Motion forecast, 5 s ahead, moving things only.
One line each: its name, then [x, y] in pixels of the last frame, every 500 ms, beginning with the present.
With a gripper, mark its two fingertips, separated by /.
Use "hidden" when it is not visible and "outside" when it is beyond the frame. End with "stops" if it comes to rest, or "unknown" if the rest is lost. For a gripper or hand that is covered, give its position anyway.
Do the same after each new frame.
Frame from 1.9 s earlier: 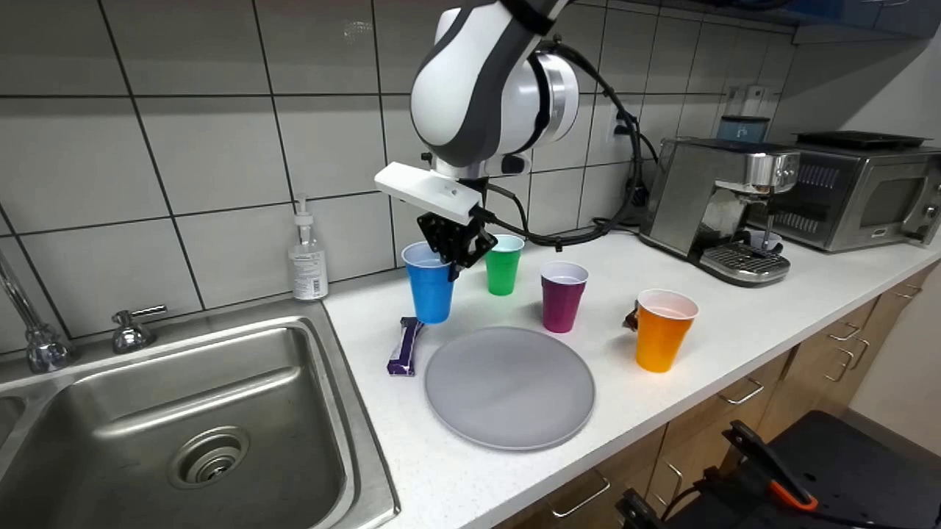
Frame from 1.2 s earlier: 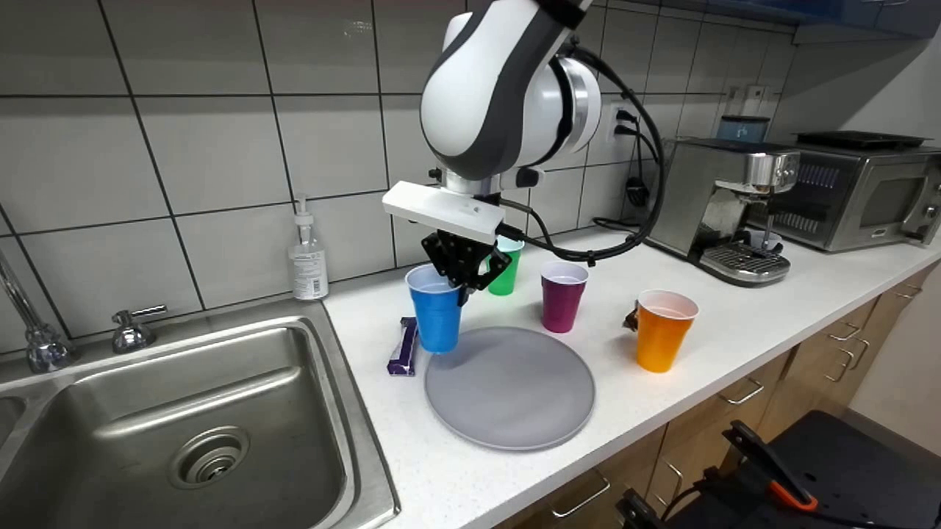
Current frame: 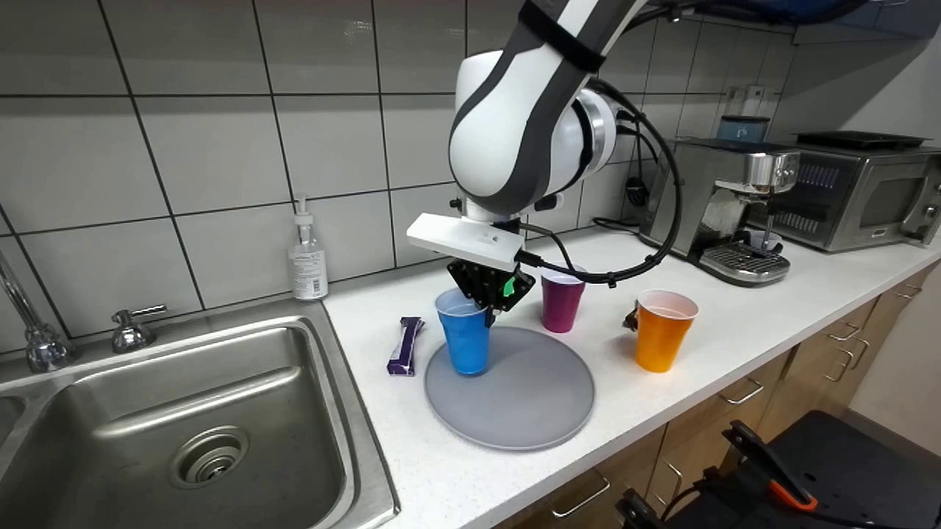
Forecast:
blue plastic cup: [466, 331] [460, 328] [457, 326] [439, 338] [443, 351] [451, 359] stops
gripper: [490, 323]/[487, 322] [484, 320]/[482, 320] [481, 319]/[478, 318] [461, 328]/[459, 327] [470, 342]/[468, 342] [477, 350]/[474, 349] [492, 353]/[459, 344] [499, 339]/[441, 325] [492, 308]/[438, 292] [503, 274]/[458, 256] [505, 285]/[469, 266]

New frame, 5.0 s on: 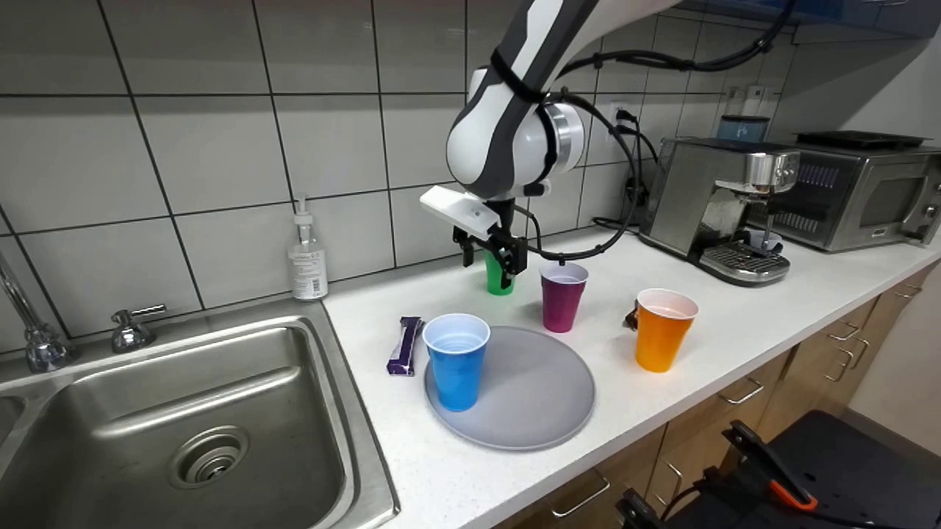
green plastic cup: [501, 264] [501, 264] [501, 264] [501, 264] [501, 264] [501, 264] [501, 265] [501, 265] [501, 266] [497, 266] [481, 261]
gripper: [505, 285]/[469, 266] [494, 279]/[463, 258] [495, 262]/[469, 239] [505, 253]/[484, 229] [513, 260]/[495, 236] [513, 271]/[499, 246] [514, 275]/[502, 250] [515, 279]/[504, 257] [510, 274]/[507, 266] [507, 269]/[507, 268] [487, 264]/[487, 263]

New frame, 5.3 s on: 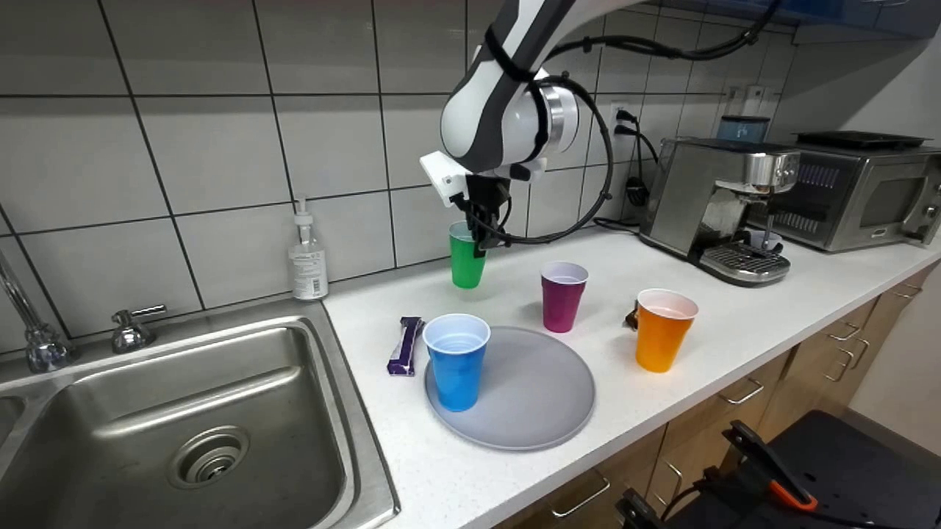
green plastic cup: [469, 254] [477, 243] [498, 253] [501, 294] [495, 310] [477, 313] [471, 313] stops
gripper: [480, 257]/[479, 256] [492, 243]/[491, 242] [519, 248]/[517, 247] [522, 294]/[520, 293] [515, 302]/[514, 301] [498, 311]/[496, 310] [481, 311]/[480, 310] [483, 314]/[474, 309] [493, 313]/[460, 296] [493, 299]/[451, 278] [497, 282]/[456, 259]

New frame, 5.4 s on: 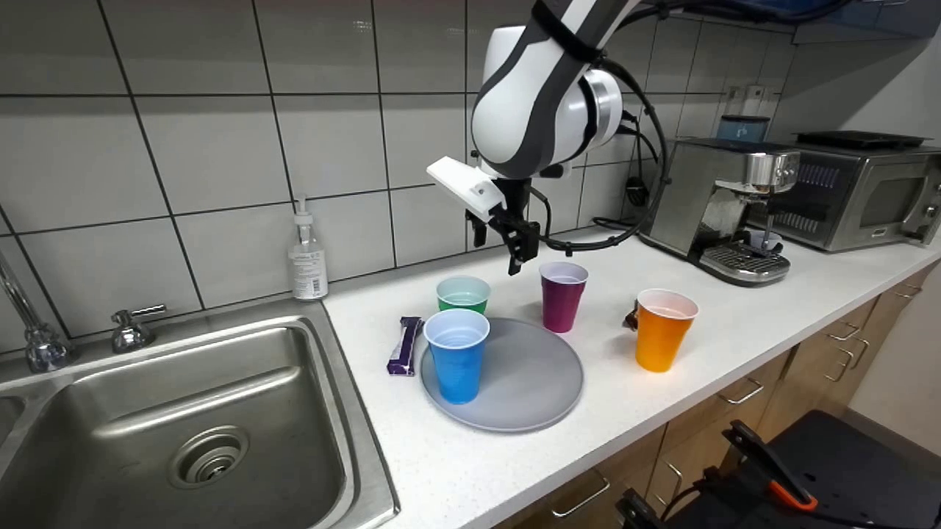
gripper: [514, 271]/[480, 246] [523, 262]/[498, 233] [532, 262]/[513, 230] [539, 272]/[514, 241] [541, 274]/[517, 243] [554, 273]/[534, 243] [569, 263]/[551, 234] [580, 261]/[563, 232] [575, 262]/[558, 233] [575, 266]/[559, 237] [579, 281]/[562, 252]

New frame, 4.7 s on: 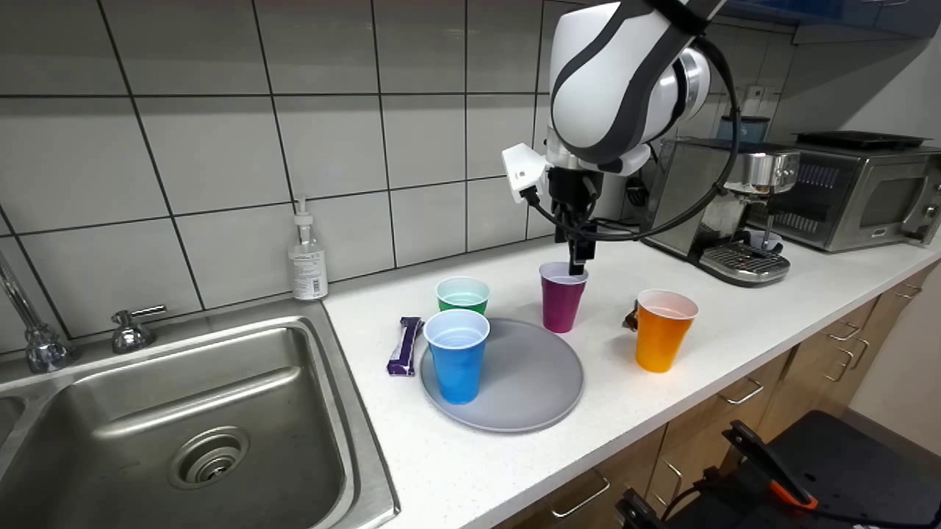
purple plastic cup: [562, 297] [562, 297] [562, 297] [562, 297] [562, 297] [562, 297] [562, 297] [563, 297] [565, 292] [564, 276] [555, 252]
gripper: [576, 272]/[560, 242] [581, 283]/[564, 254] [587, 289]/[570, 261] [585, 294]/[568, 266] [582, 299]/[562, 273] [583, 304]/[563, 278] [582, 305]/[564, 283] [575, 300]/[569, 293] [576, 290]/[575, 289] [576, 271]/[575, 269] [569, 247]/[568, 246]

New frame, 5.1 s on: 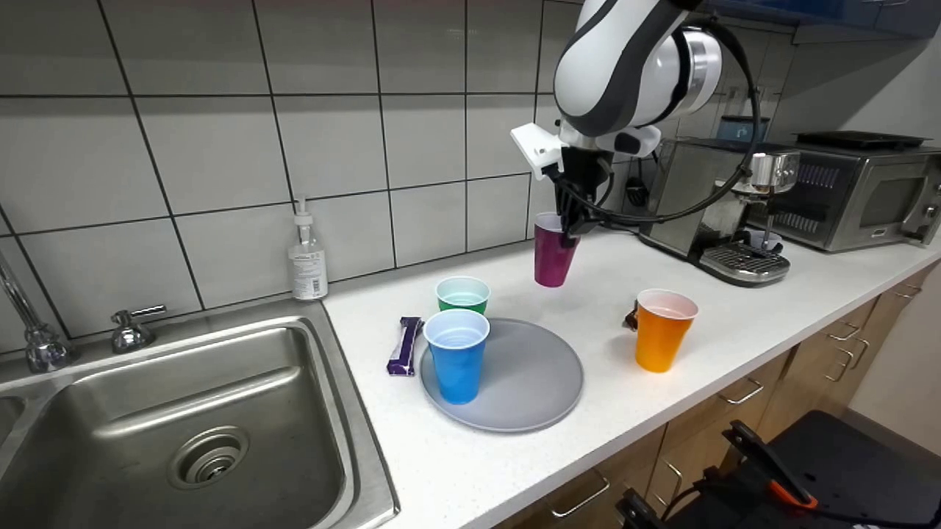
purple plastic cup: [554, 248] [542, 258] [536, 270] [534, 286] [534, 297] [531, 306] [528, 310] stops
gripper: [568, 246]/[567, 245] [557, 255]/[556, 254] [550, 268]/[549, 266] [548, 283]/[547, 282] [548, 293]/[547, 292] [546, 302]/[544, 301] [542, 306]/[541, 305] [540, 307]/[538, 306] [546, 315]/[530, 299] [551, 309]/[521, 279] [549, 286]/[519, 254]

